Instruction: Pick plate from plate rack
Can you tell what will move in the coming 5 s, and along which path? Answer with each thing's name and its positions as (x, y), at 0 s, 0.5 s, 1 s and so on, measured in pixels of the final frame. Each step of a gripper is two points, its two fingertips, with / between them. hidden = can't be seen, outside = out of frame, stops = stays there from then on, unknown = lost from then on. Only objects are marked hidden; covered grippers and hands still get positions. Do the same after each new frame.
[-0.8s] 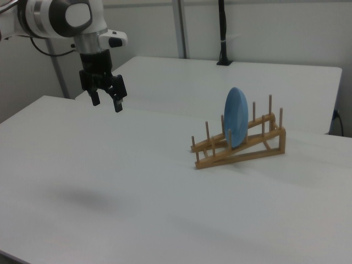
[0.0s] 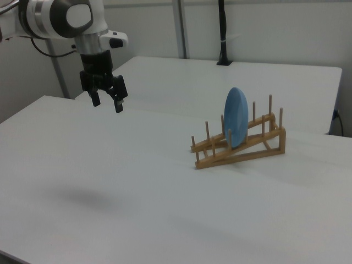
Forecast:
blue plate: (236, 118) (236, 118) (236, 118) (236, 118) (236, 118) (236, 118) (236, 118) (236, 116) (236, 112) (237, 105) (239, 85)
gripper: (119, 111)/(98, 105) (129, 110)/(106, 106) (164, 105)/(140, 102) (203, 99)/(180, 101) (235, 100)/(212, 105) (245, 106)/(233, 109) (251, 109)/(243, 111) (250, 108)/(244, 109) (247, 106)/(245, 107) (250, 96)/(248, 97) (254, 76)/(252, 77)

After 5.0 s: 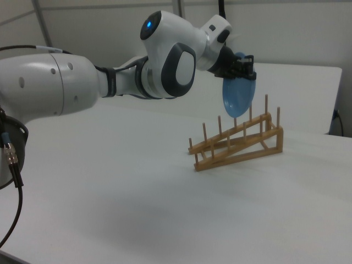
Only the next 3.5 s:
blue plate: (239, 85) (224, 79) (184, 101) (138, 142) (100, 183) (104, 191) (105, 194) (105, 194)
gripper: (254, 76)/(252, 77) (238, 72)/(237, 72) (203, 101)/(202, 100) (154, 139)/(152, 139) (128, 171)/(126, 171) (134, 179)/(132, 180) (139, 156)/(118, 157) (130, 114)/(106, 110)

